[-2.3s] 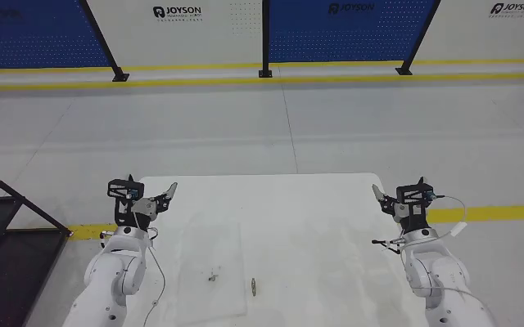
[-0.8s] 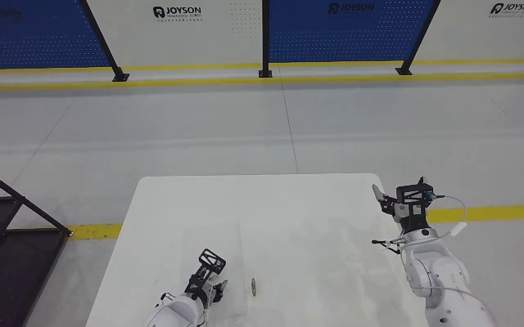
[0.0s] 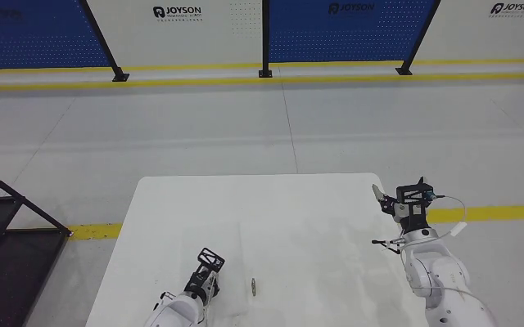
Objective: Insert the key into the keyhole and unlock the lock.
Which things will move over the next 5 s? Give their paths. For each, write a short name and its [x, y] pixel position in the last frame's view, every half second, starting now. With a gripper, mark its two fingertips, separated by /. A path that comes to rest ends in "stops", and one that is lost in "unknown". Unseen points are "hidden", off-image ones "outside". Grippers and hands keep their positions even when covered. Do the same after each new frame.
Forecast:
small silver key: hidden hidden [200, 262] [195, 268] [189, 276] stops
brass padlock: [254, 287] [254, 287] [254, 287] [254, 287] [254, 287] [254, 287] [254, 287] [254, 287] [262, 269] [273, 246] [268, 247]
left gripper: [211, 276]/[215, 278] [205, 266]/[209, 268] [199, 256]/[203, 259] [191, 261]/[195, 264] [182, 270]/[185, 272] stops
right gripper: [373, 185]/[423, 177] [373, 185]/[423, 177] [373, 185]/[423, 177] [340, 220]/[384, 204] [299, 265]/[335, 236] [280, 278]/[306, 253] [266, 282]/[283, 266] [252, 287]/[259, 279] [259, 267]/[263, 262] [270, 242]/[274, 239] [265, 243]/[270, 240]

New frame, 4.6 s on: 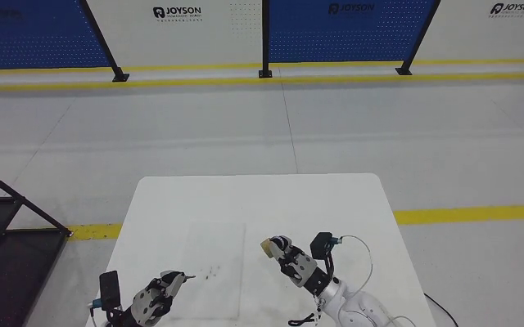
small silver key: [187, 277] [189, 273] [193, 262] [211, 263] [225, 264] [229, 262] [233, 260] [235, 258] [235, 258] [233, 253] [234, 247]
brass padlock: [273, 246] [267, 247] [262, 246] [261, 249] [261, 250] [257, 251] [254, 252] [253, 253] [256, 251] [260, 247] [264, 242]
left gripper: [180, 272]/[183, 274] [181, 269]/[184, 270] [182, 259]/[184, 258] [199, 260]/[201, 259] [213, 259]/[215, 259] [217, 257]/[220, 257] [222, 255]/[224, 254] [223, 253]/[226, 252] [224, 253]/[226, 252] [221, 248]/[223, 247] [223, 243]/[224, 242]
right gripper: [270, 242]/[274, 239] [265, 243]/[270, 239] [263, 242]/[268, 239] [262, 245]/[267, 241] [261, 247]/[266, 243] [259, 248]/[264, 244] [256, 248]/[261, 244] [255, 249]/[260, 245] [258, 247]/[264, 243] [262, 243]/[267, 240] [266, 238]/[271, 235]

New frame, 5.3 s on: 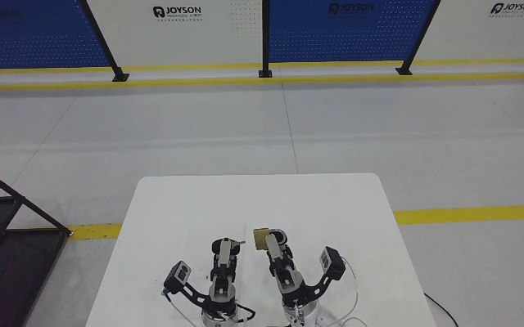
small silver key: [237, 244] [239, 242] [240, 241] [242, 240] [243, 240] [244, 240] [250, 239] [255, 241] [251, 245] [245, 250] [239, 256]
brass padlock: [267, 239] [265, 238] [263, 237] [261, 237] [259, 237] [260, 237] [266, 236] [270, 237] [266, 240] [259, 244] [253, 248]
left gripper: [226, 241]/[226, 240] [228, 240]/[228, 238] [230, 239]/[230, 237] [232, 238]/[233, 236] [234, 238]/[235, 237] [234, 233]/[235, 243] [227, 235]/[223, 260] [220, 241]/[213, 264] [225, 247]/[222, 258] [226, 251]/[225, 258] [227, 254]/[228, 258]
right gripper: [269, 235]/[274, 232] [267, 234]/[273, 232] [266, 233]/[271, 231] [263, 233]/[269, 231] [261, 234]/[267, 231] [262, 233]/[268, 230] [269, 232]/[275, 229] [273, 233]/[278, 230] [269, 235]/[274, 232] [262, 239]/[267, 236] [255, 244]/[260, 240]

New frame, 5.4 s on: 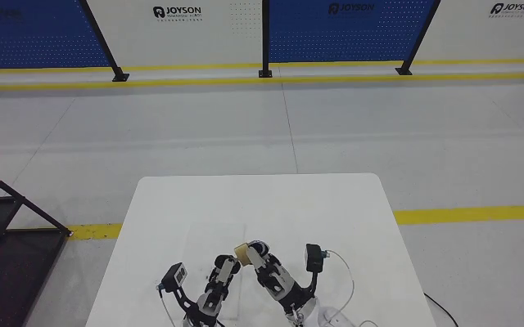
small silver key: [234, 261] [233, 264] [233, 264] [235, 263] [236, 262] [237, 264] [244, 271] stops
left gripper: [228, 258]/[230, 258] [229, 261]/[232, 261] [230, 261]/[233, 261] [231, 261]/[234, 261] [232, 261]/[235, 260] [233, 262]/[237, 262] [242, 269]/[246, 271] [242, 278]/[245, 279] [242, 277]/[245, 278] [240, 275]/[243, 277] [239, 271]/[243, 275]

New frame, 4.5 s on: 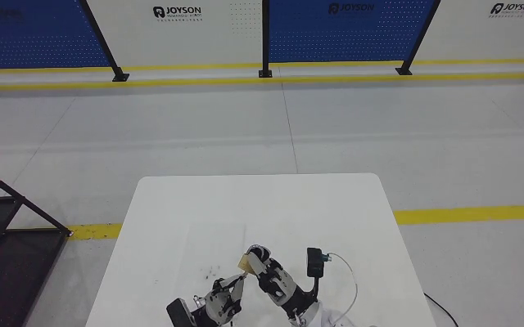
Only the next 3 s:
small silver key: [244, 275] [243, 273] [240, 275] [233, 281] [226, 287] [218, 293] [220, 290]
brass padlock: [250, 260] [251, 259] [248, 261] [239, 267] [230, 274] [219, 280] [224, 277]
left gripper: [240, 275]/[243, 277] [239, 271]/[243, 275] [226, 264]/[228, 273] [192, 253]/[189, 274] [158, 242]/[151, 274] [170, 250]/[162, 264] [170, 250]/[162, 264]
right gripper: [250, 253]/[255, 249] [250, 253]/[255, 249] [246, 256]/[251, 251] [236, 262]/[242, 257] [226, 269]/[232, 263] [215, 279]/[221, 273] [204, 282]/[234, 265]

